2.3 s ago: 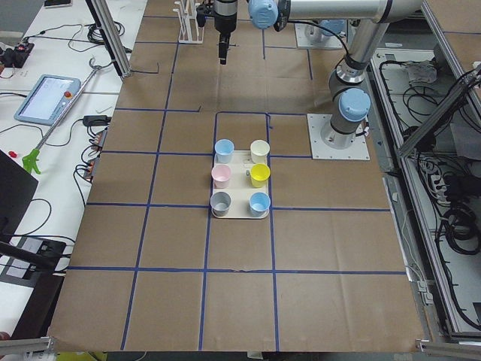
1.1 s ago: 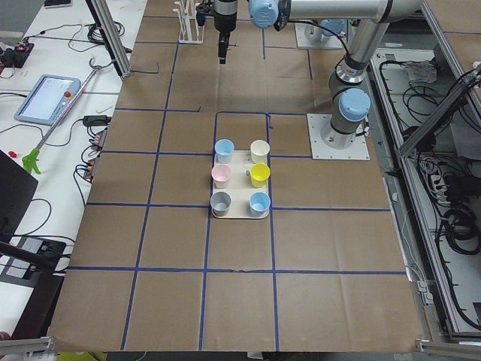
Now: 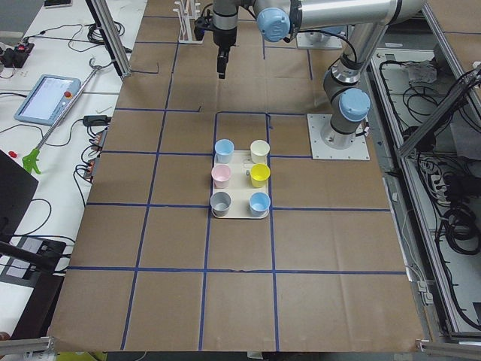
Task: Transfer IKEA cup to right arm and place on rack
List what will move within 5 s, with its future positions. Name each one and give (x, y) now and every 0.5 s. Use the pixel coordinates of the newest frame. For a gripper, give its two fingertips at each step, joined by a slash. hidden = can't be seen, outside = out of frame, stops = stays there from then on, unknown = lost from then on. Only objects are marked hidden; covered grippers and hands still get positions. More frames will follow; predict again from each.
light blue cup: (224, 152) (224, 152) (224, 152) (224, 152) (224, 152) (225, 154) (226, 155) (227, 157) (217, 143) (206, 128) (192, 110)
robot's left gripper: (223, 85)/(226, 69) (226, 108)/(228, 90) (222, 126)/(224, 108) (221, 144)/(223, 127) (226, 150)/(227, 133) (227, 149)/(228, 133) (227, 151)/(227, 136) (227, 151)/(227, 150) (214, 142)/(214, 142) (205, 122)/(205, 121) (194, 101)/(194, 100)
robot's right gripper: outside outside outside outside outside outside outside outside outside outside outside/(219, 0)

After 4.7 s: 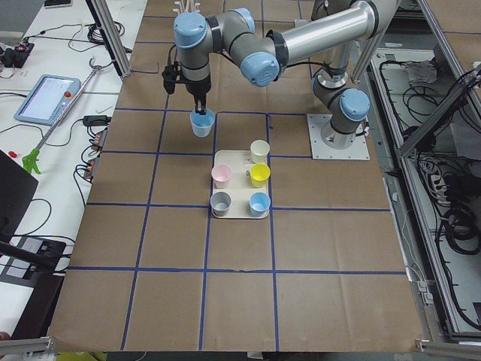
light blue cup: (202, 123) (187, 104) (173, 80) (164, 58) (175, 48) (186, 39) (192, 36) (197, 33) stops
robot's left gripper: (204, 115)/(204, 114) (187, 93)/(187, 93) (171, 69)/(171, 68) (172, 49)/(172, 48) (187, 46)/(187, 46) (196, 35)/(196, 35) (202, 30)/(203, 30) (208, 28)/(208, 28) stops
robot's right gripper: outside outside/(219, 1) outside/(221, 1) outside/(225, 2) outside/(223, 7) outside/(220, 16) (205, 5)/(216, 22) (196, 3)/(206, 20) (196, 11)/(207, 28) (199, 16)/(210, 32) (195, 21)/(206, 37)

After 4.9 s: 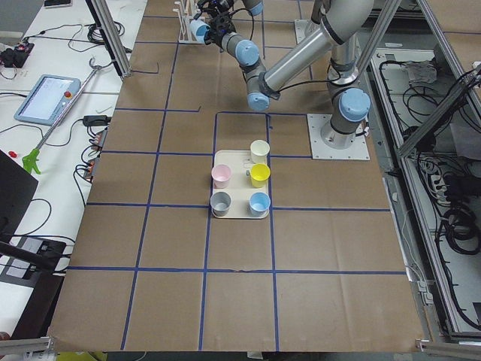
light blue cup: (200, 31) (200, 31) (200, 31) (200, 31) (200, 32) (200, 32) (197, 28) (193, 22) (190, 19) hidden hidden
robot's left gripper: (208, 28)/(209, 28) (208, 28)/(209, 28) (208, 28)/(208, 28) (208, 28)/(208, 28) (207, 28)/(207, 28) (201, 33)/(210, 27) (194, 40)/(210, 29) (189, 49)/(206, 36) (178, 63)/(192, 49) (170, 81)/(178, 66) (176, 82)/(182, 67)
robot's right gripper: (196, 20)/(207, 36) (194, 22)/(205, 38) (193, 23)/(203, 38) (193, 26)/(202, 39) (194, 26)/(202, 38) (194, 26)/(202, 38) (194, 26)/(201, 37) (188, 18)/(195, 29) (180, 5)/(184, 13) outside outside

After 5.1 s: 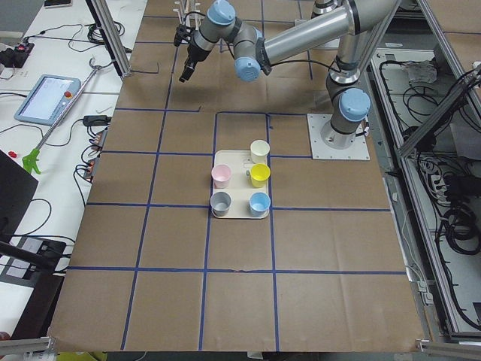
light blue cup: hidden hidden (173, 1) (175, 3) (176, 9) (177, 14) stops
robot's left gripper: (181, 81)/(186, 66) (217, 75)/(219, 59) (233, 68)/(233, 52) (236, 70)/(236, 54) (245, 82)/(245, 66) (260, 109)/(259, 92) (267, 127)/(265, 108) (264, 139)/(262, 121) (263, 149)/(261, 131) (263, 152)/(262, 134) (262, 150)/(261, 139)
robot's right gripper: outside outside outside (169, 1)/outside (171, 7)/outside (172, 7)/outside (170, 3)/outside outside outside outside outside/(194, 11)

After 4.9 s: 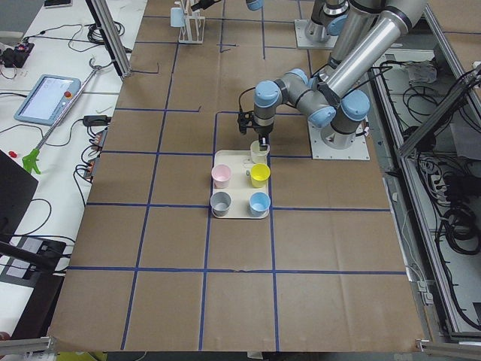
cream cup: (259, 152) (261, 153) (243, 140) (222, 125) (201, 110) (188, 92) (177, 71) (171, 54) (179, 45) (186, 42) (193, 39)
robot's left gripper: (263, 151)/(261, 138) (261, 145)/(261, 144) (252, 143)/(252, 142) (237, 123)/(237, 122) (211, 105)/(211, 105) (177, 81)/(177, 80) (169, 58)/(170, 58) (181, 53)/(182, 52) (191, 41)/(192, 41) (201, 37)/(202, 37) (207, 37)/(208, 37)
robot's right gripper: outside/(193, 11) outside/(196, 11) outside/(199, 13) outside/(199, 13) outside/(199, 12) outside/(199, 12) outside/(199, 13) (192, 3)/(200, 20) (192, 5)/(200, 22) (192, 5)/(200, 22) (194, 10)/(202, 26)

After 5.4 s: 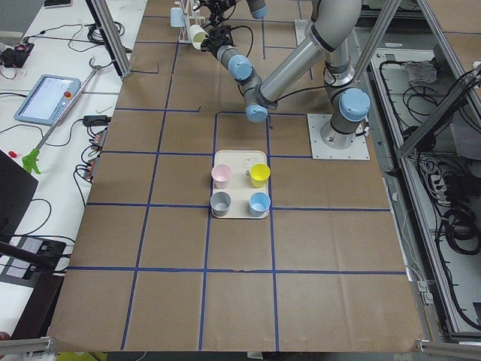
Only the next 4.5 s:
robot's left gripper: (207, 37)/(208, 37) (207, 37)/(207, 37) (207, 36)/(207, 36) (206, 36)/(207, 36) (206, 36)/(207, 36) (206, 36)/(207, 36) (206, 36)/(207, 36) (205, 37)/(207, 36) (201, 37)/(209, 34) (194, 43)/(212, 35)
robot's right gripper: (194, 12)/(202, 28) (195, 19)/(204, 34) (194, 23)/(203, 37) (191, 24)/(201, 39) (190, 26)/(200, 41) (190, 27)/(200, 42) (190, 28)/(200, 42) (190, 31)/(197, 42) stops

